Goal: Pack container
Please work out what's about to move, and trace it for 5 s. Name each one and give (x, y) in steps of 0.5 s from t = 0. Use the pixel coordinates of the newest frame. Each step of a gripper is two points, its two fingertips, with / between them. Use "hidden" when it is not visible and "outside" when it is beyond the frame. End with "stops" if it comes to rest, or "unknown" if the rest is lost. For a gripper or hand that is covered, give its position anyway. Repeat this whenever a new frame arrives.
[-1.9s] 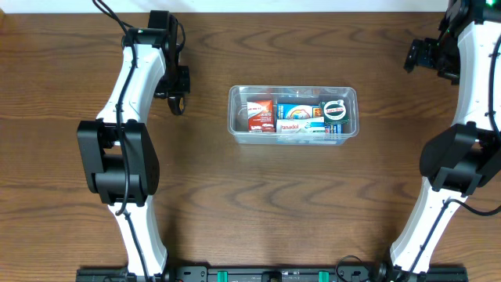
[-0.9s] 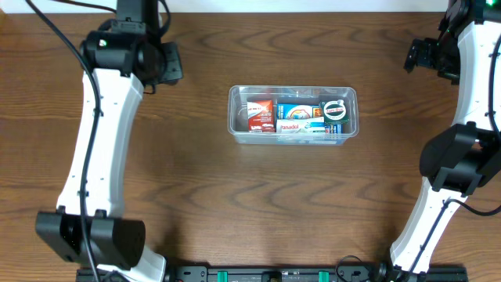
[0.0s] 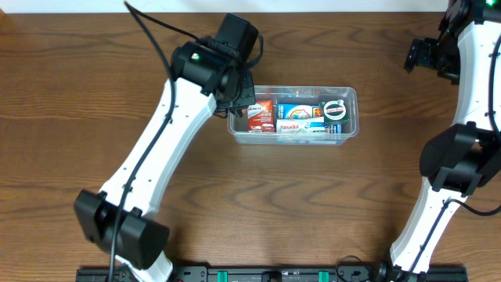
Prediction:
robot's left gripper: (230, 98)/(239, 97) (234, 106)/(242, 105) (236, 101)/(244, 100) (237, 103)/(244, 103) (235, 105)/(247, 105) (231, 106)/(250, 105) (180, 56)/(225, 47) (117, 48)/(167, 29) (114, 59)/(166, 40) (21, 178)/(78, 151) (61, 186)/(101, 158)

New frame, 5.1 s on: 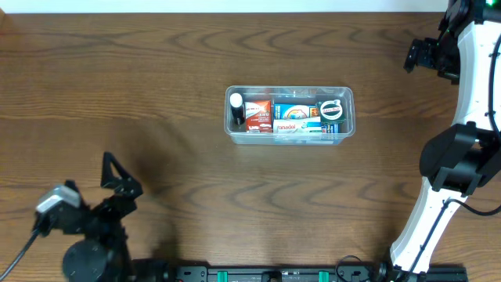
robot's left gripper: (68, 179)/(107, 154) (95, 164)/(130, 146) (104, 161)/(137, 146) (116, 167)/(146, 151) (116, 167)/(154, 154) stops
robot's right gripper: (411, 70)/(451, 82) (411, 70)/(451, 82) (411, 70)/(451, 82) (411, 70)/(451, 82) (411, 70)/(451, 82) (411, 70)/(451, 82) (411, 70)/(451, 82) (411, 70)/(451, 82) (410, 48)/(448, 61) outside outside

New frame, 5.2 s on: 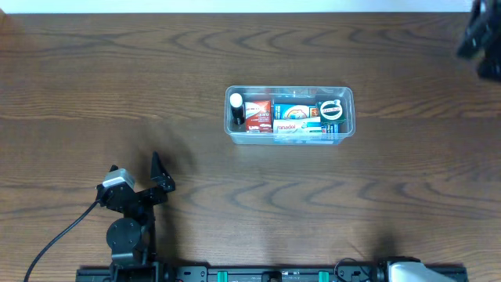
robot's right gripper: outside (468, 82)/outside (414, 110)/(463, 121) (402, 132)/(448, 138) (403, 141)/(451, 145) (394, 144)/(439, 148) (376, 154)/(417, 158) (372, 157)/(416, 156) stops

